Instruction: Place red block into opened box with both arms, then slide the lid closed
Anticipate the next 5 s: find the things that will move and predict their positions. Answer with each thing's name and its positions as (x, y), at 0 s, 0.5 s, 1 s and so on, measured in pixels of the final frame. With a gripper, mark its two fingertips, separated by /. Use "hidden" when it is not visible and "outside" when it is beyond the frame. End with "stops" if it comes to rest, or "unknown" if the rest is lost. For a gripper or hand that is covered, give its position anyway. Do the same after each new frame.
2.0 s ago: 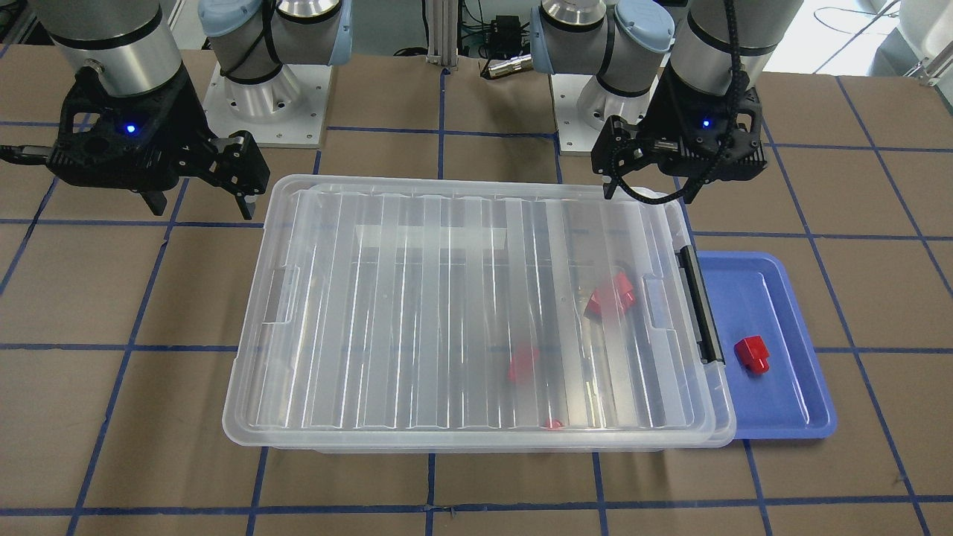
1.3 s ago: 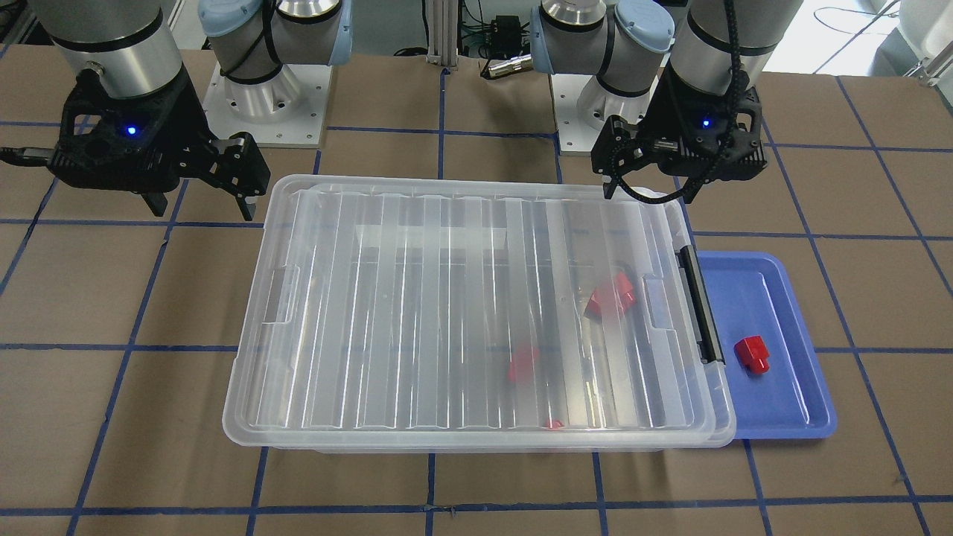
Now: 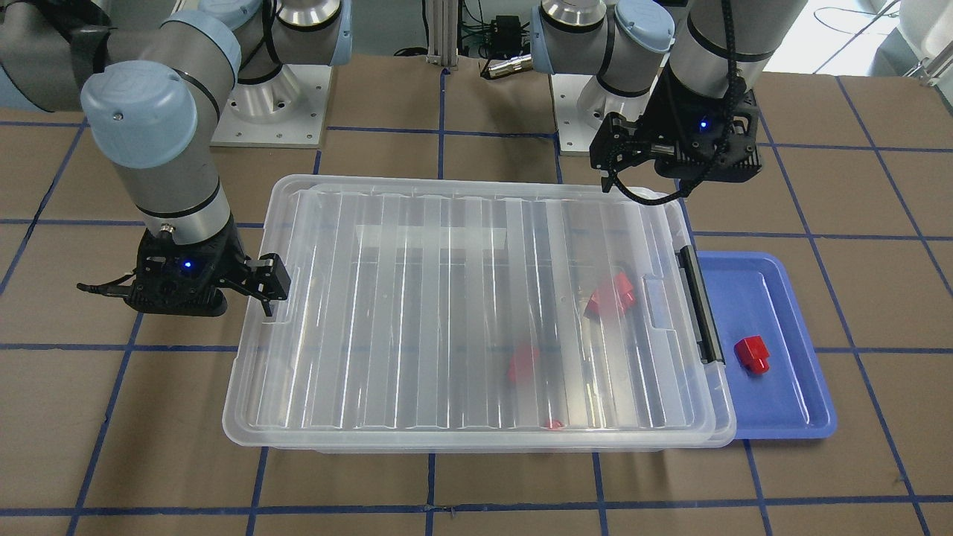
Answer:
clear plastic lid: (476, 307) (424, 307) (372, 307) (346, 307) (328, 307) stops
red block: (752, 354) (752, 354) (752, 354) (752, 354) (752, 354) (752, 354) (752, 354) (755, 357) (760, 356) (783, 323) (741, 302)
robot's left gripper: (677, 192)/(607, 188) (677, 192)/(606, 187) (699, 194)/(626, 191) (763, 217)/(697, 220) (803, 280)/(747, 282) (809, 331)/(758, 334) (779, 339)/(736, 346) (767, 347)/(729, 353) (758, 348)/(742, 351) (795, 326)/(775, 328) (735, 275)/(711, 276)
robot's right gripper: (268, 308)/(199, 305) (232, 311)/(160, 305) (164, 316)/(88, 307) (129, 318)/(52, 307) (115, 316)/(36, 307) (160, 285)/(78, 282) (232, 213)/(152, 208) (239, 212)/(159, 207) (231, 212)/(152, 207) stops

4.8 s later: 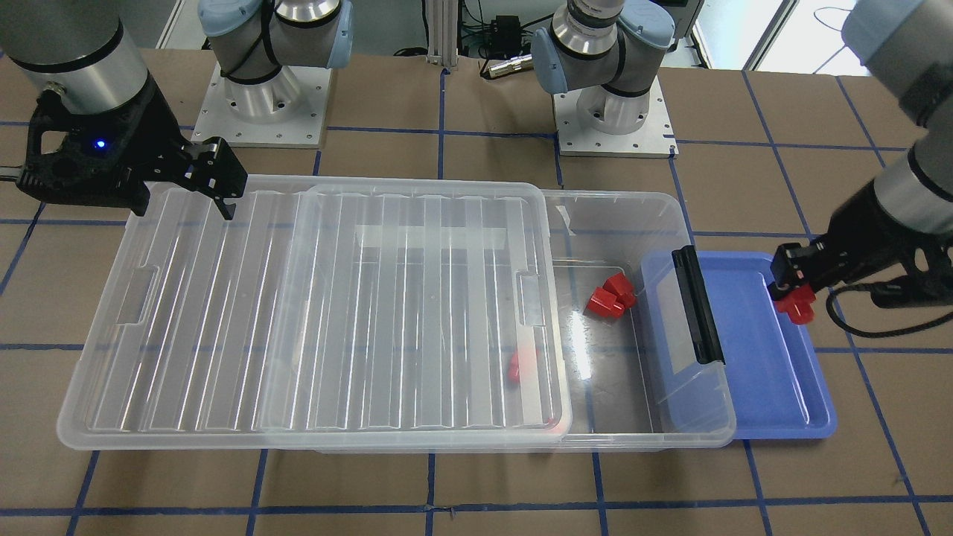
clear plastic lid: (328, 307) (328, 307) (328, 307) (328, 307) (328, 307) (328, 307) (328, 307) (328, 307) (334, 307) (366, 307) (398, 307)
red block: (795, 304) (683, 300) (649, 311) (630, 324) (611, 337) (603, 340) stops
robot's left gripper: (791, 297)/(768, 298) (678, 283)/(654, 284) (639, 311)/(618, 311) (627, 328)/(606, 328) (616, 333)/(597, 333) (627, 335)/(592, 336) (671, 302)/(607, 302) (708, 205)/(631, 202) (705, 192)/(624, 188) (712, 198)/(629, 193) (721, 184)/(641, 182)
robot's right gripper: (228, 212)/(148, 208) (223, 213)/(143, 209) (218, 212)/(137, 208) (219, 210)/(138, 206) (217, 209)/(136, 205) (209, 209)/(128, 203) (146, 217)/(64, 206) (52, 234)/outside (82, 263)/(11, 259) (115, 282)/(51, 279) (176, 291)/(115, 288)

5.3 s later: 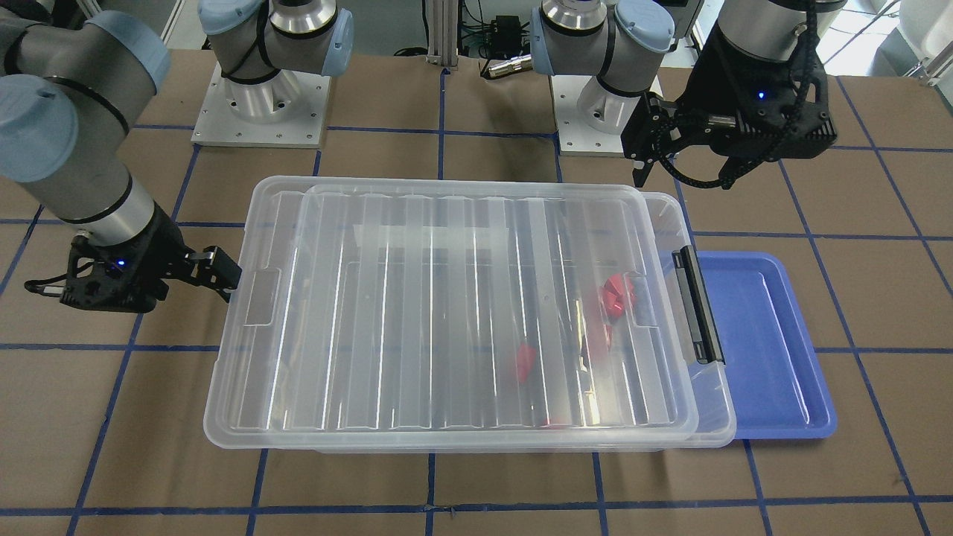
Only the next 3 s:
clear plastic lid: (451, 307) (468, 308) (481, 308) stops
robot's right gripper: (226, 295)/(165, 292) (251, 296)/(187, 295) (232, 269)/(157, 267) (279, 224)/(199, 217) stops

